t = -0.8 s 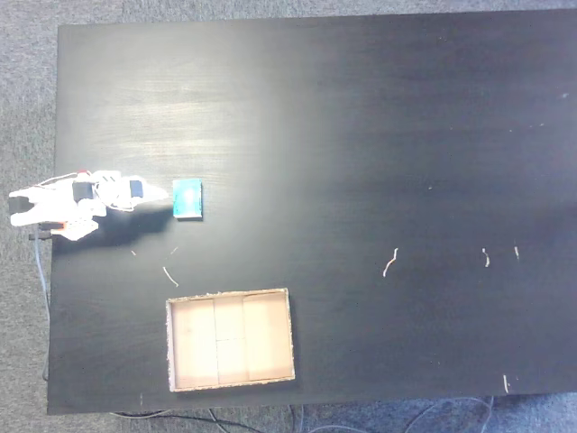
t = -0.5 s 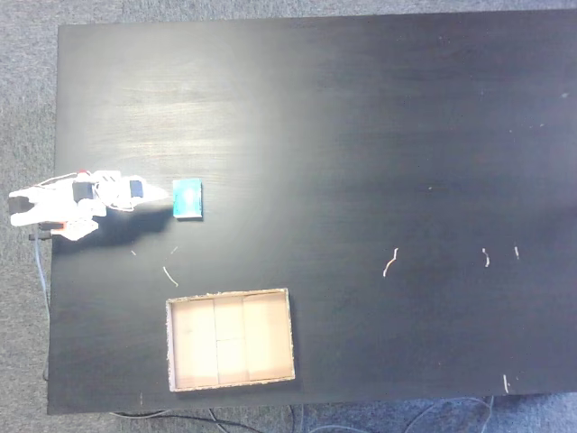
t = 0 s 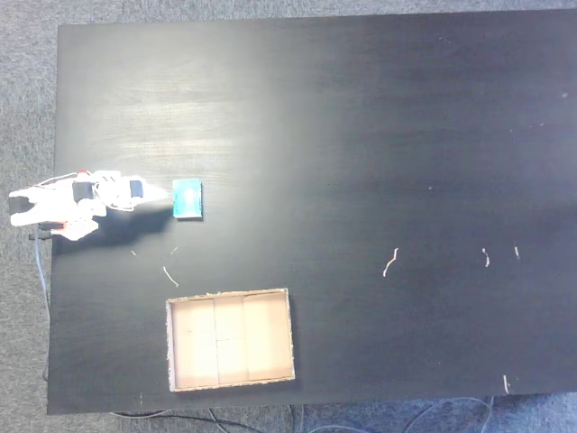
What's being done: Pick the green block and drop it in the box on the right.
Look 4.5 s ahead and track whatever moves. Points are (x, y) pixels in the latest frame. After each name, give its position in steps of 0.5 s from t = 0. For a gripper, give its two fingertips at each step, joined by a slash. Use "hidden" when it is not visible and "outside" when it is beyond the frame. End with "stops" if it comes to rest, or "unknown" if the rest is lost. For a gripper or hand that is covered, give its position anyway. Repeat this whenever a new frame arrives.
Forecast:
small teal-green block: (188, 198) (188, 198) (188, 198) (185, 199) (191, 228) (203, 276) (216, 324) (221, 343) stops
gripper: (172, 194)/(172, 194) (166, 189)/(166, 189) (172, 205)/(132, 202) (169, 202)/(138, 203) (184, 223)/(171, 224) (206, 331)/(196, 328) (196, 327)/(152, 306) (174, 203)/(174, 203) (172, 198)/(172, 198) (172, 191)/(172, 191)

